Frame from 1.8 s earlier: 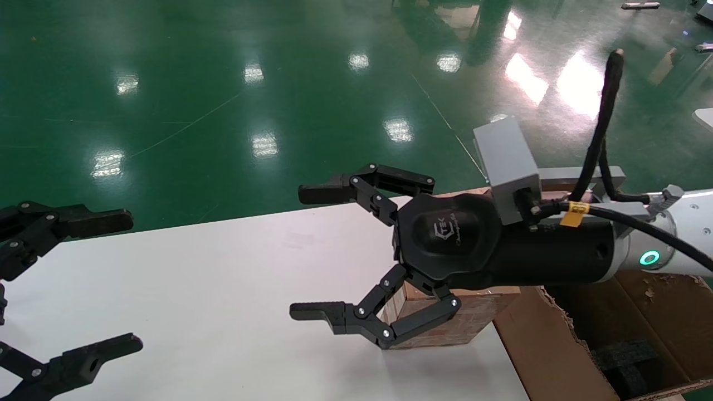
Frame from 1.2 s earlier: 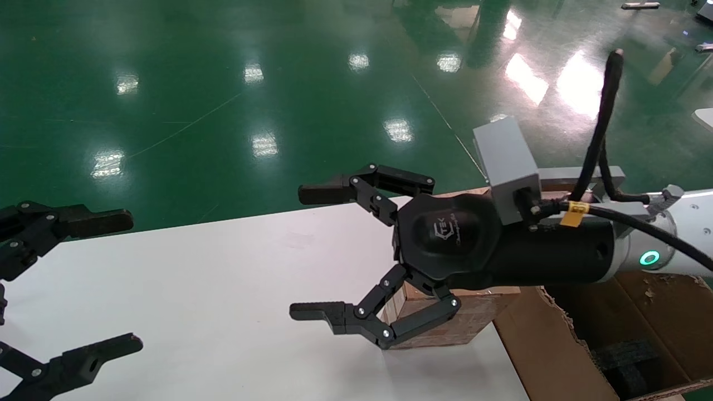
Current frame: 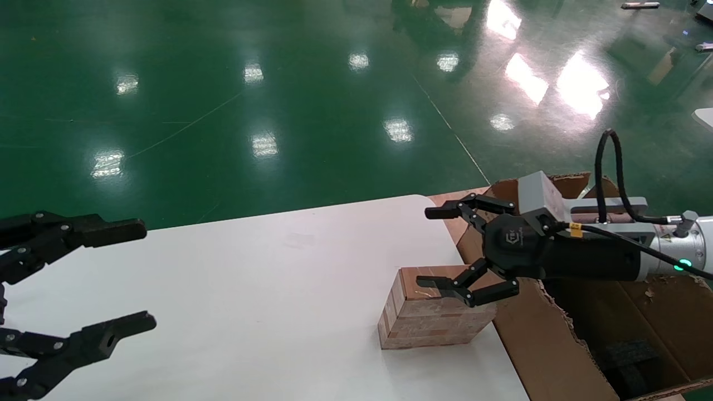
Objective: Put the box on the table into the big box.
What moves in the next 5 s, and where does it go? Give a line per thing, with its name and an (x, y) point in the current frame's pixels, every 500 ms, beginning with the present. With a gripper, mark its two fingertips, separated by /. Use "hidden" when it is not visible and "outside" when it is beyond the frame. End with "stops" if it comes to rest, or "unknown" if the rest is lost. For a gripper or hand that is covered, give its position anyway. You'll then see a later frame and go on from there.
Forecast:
small brown cardboard box with a hole: (440, 306) (440, 306) (440, 306) (440, 306) (440, 306) (440, 306) (440, 307) (440, 307) (441, 310) (437, 305) (447, 262)
robot's left gripper: (73, 323)/(69, 237) (86, 297)/(83, 254) (89, 279)/(88, 269) (89, 276)/(88, 271) (89, 276)/(88, 271) (89, 276)/(88, 271) (89, 276)/(88, 271) (88, 281)/(88, 267) (84, 301)/(81, 250) (70, 326)/(67, 235) (71, 325)/(68, 235)
robot's right gripper: (417, 280)/(422, 226) (437, 289)/(440, 237) (438, 295)/(441, 244) (443, 309)/(444, 257) (442, 314)/(443, 262) (444, 321)/(444, 269) (448, 324)/(447, 272) (447, 323)/(447, 273) (443, 319)/(444, 278) (436, 309)/(436, 285) (439, 245)/(441, 222)

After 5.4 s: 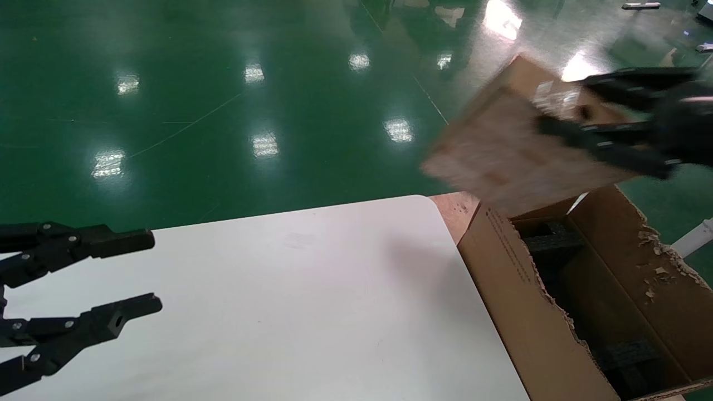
small brown cardboard box with a hole: (529, 140) (608, 208) (621, 254) (632, 273) (649, 256) (655, 274) (656, 282) (664, 287) (664, 291) (664, 294) (646, 286)
robot's left gripper: (81, 308)/(78, 245) (88, 285)/(86, 263) (88, 281)/(88, 267) (85, 296)/(83, 254) (73, 323)/(69, 236) (62, 336)/(59, 230) stops
robot's right gripper: (535, 160)/(543, 138) (607, 198)/(618, 182) (616, 225)/(628, 215) (629, 232)/(643, 224) (650, 219)/(666, 213) (658, 233)/(676, 228) (666, 244)/(685, 240) (679, 252)/(698, 249) (678, 257)/(697, 255) (674, 263)/(693, 261) (676, 271)/(695, 270)

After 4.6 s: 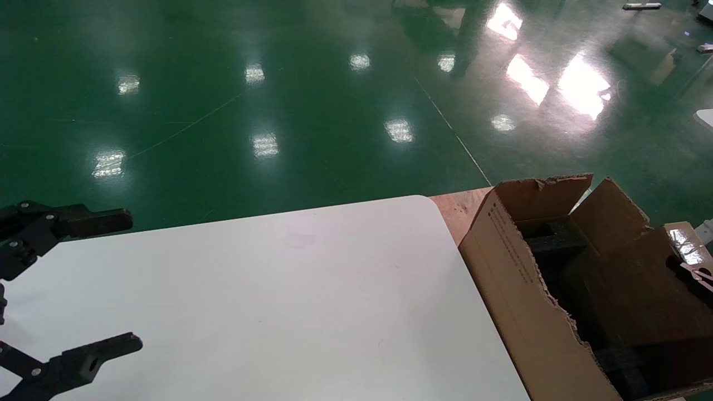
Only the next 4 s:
small brown cardboard box with a hole: (664, 295) (642, 283) (617, 281) (590, 310) stops
robot's right gripper: (674, 265)/(693, 263) (676, 273)/(696, 271) (673, 276)/(702, 273) (650, 258)/(690, 249) (581, 203)/(620, 179) (511, 157)/(549, 118) (491, 153)/(528, 112) (418, 158)/(447, 102) (352, 202)/(372, 125)

